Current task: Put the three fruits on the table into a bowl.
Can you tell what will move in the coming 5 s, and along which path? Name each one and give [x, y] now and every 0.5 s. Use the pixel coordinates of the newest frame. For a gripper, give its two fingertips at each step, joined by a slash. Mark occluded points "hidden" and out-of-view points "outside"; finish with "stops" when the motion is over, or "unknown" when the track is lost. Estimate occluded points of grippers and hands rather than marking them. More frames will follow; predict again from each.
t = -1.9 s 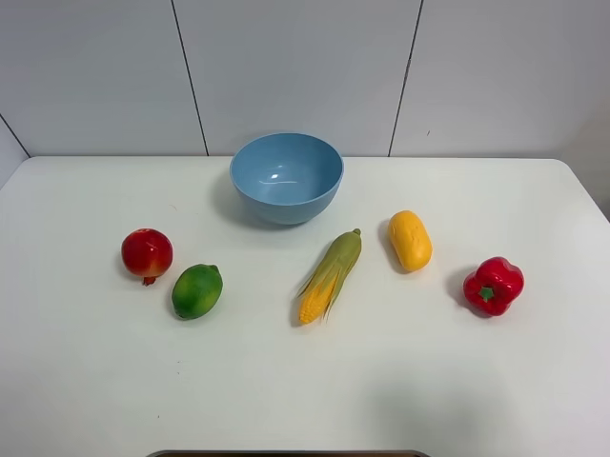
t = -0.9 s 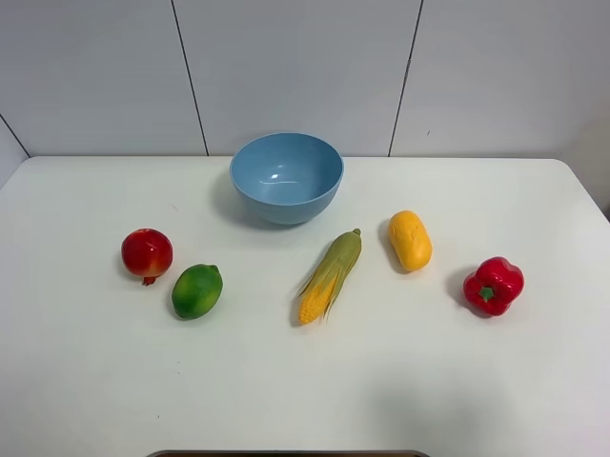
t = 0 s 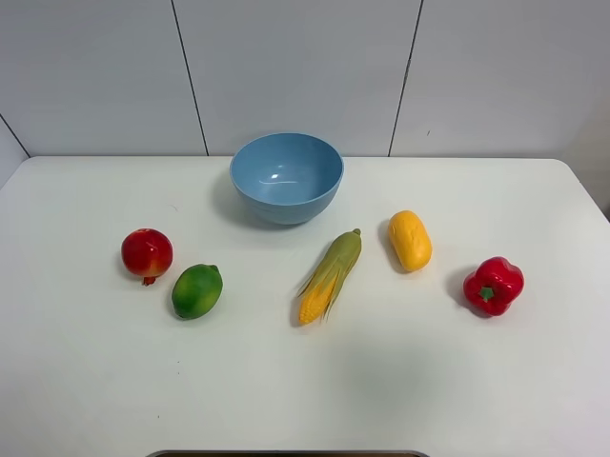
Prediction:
right gripper: outside outside outside [443, 142]/[523, 147] [411, 196]/[481, 200] [398, 223]/[464, 225] [392, 235]/[454, 236] [388, 239]/[449, 240] [387, 250]/[445, 249] [387, 250]/[445, 249] [398, 249]/[437, 248]

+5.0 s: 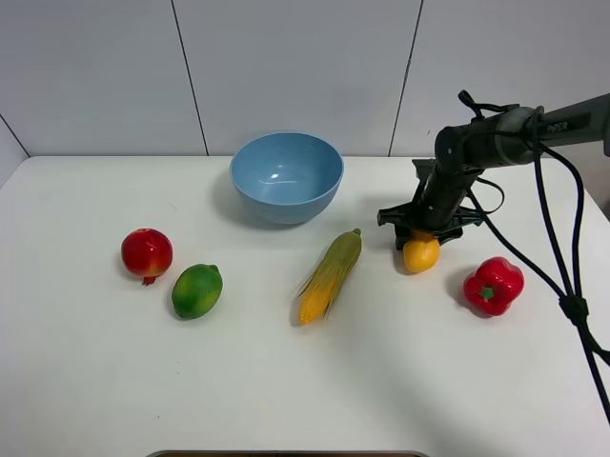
yellow mango: [420, 243] [420, 243] [420, 243] [423, 222] [424, 177] [395, 108] [329, 53] [280, 88] [277, 136] [279, 158] [281, 176]
right gripper: [398, 249]/[437, 248] [398, 249]/[437, 248] [398, 249]/[437, 248] [399, 228]/[441, 226] [397, 183]/[444, 181] [369, 115]/[419, 114] [309, 63]/[355, 62] [262, 103]/[302, 99] [261, 152]/[297, 146] [264, 174]/[298, 167] [266, 193]/[298, 185]

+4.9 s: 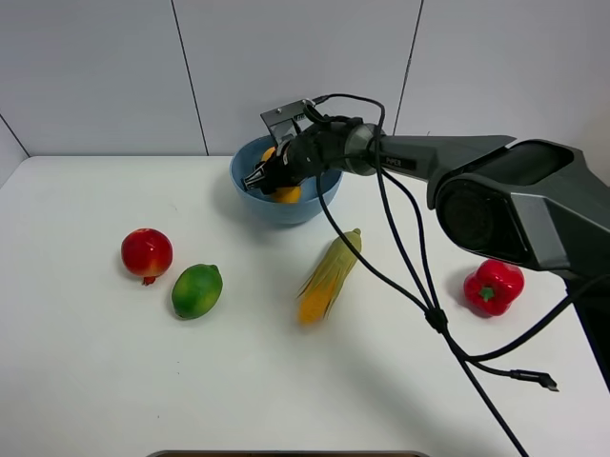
right gripper: [266, 193]/[298, 185] [267, 194]/[298, 186] [257, 195]/[309, 180] [252, 174]/[315, 153] [247, 111]/[328, 84] outside outside outside outside outside outside

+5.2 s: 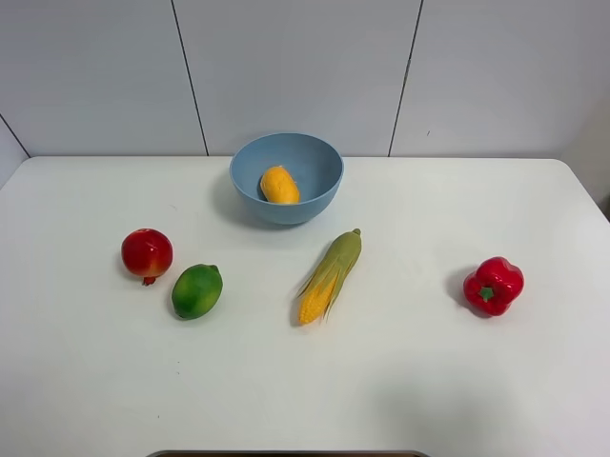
left gripper: outside outside outside outside outside outside [56, 239]/[0, 211] [129, 231]/[47, 200] [187, 255]/[110, 223] [211, 279]/[143, 247] [221, 292]/[157, 261]

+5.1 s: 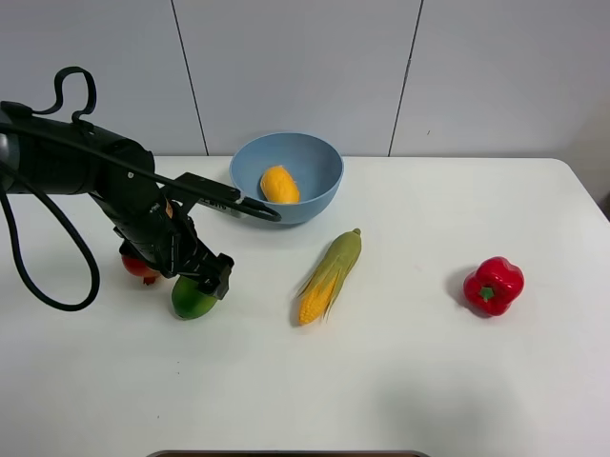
green lime: [197, 291] [197, 291] [197, 291] [197, 291] [197, 291] [196, 291] [196, 291] [191, 274] [205, 200] [225, 119] [250, 99]
left gripper: [223, 295]/[160, 265] [227, 303]/[167, 274] [228, 308]/[172, 280] [225, 308]/[175, 283] [222, 308]/[178, 286] [219, 308]/[182, 288] [219, 308]/[182, 288] [217, 291]/[177, 270] [229, 218]/[188, 196] [249, 136]/[206, 114] [271, 116]/[233, 95]

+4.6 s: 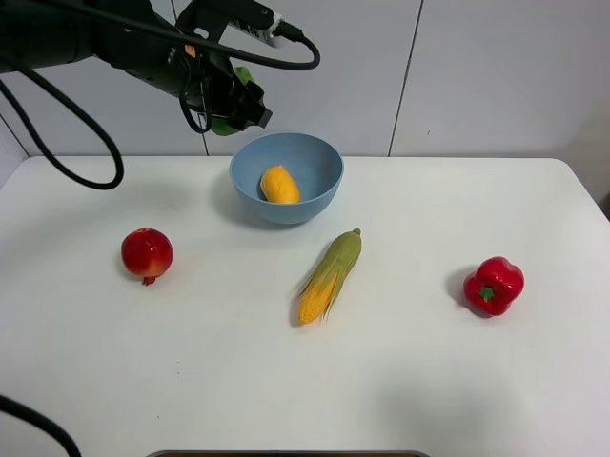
yellow mango: [280, 187] [280, 187] [280, 187] [280, 187] [280, 188] [279, 189] [266, 186] stops
green lime: [232, 101] [256, 100] [271, 138] [280, 157] [284, 161] [295, 165] [300, 185] [303, 187] stops
left gripper: [255, 118]/[213, 97] [277, 117]/[240, 96] [289, 154]/[255, 134] [297, 173]/[265, 154] [300, 177]/[268, 159] [304, 185]/[261, 155] [303, 186]/[256, 152] [299, 171]/[246, 140] [278, 139]/[214, 108] [196, 142]/[123, 125] [137, 147]/[57, 140]

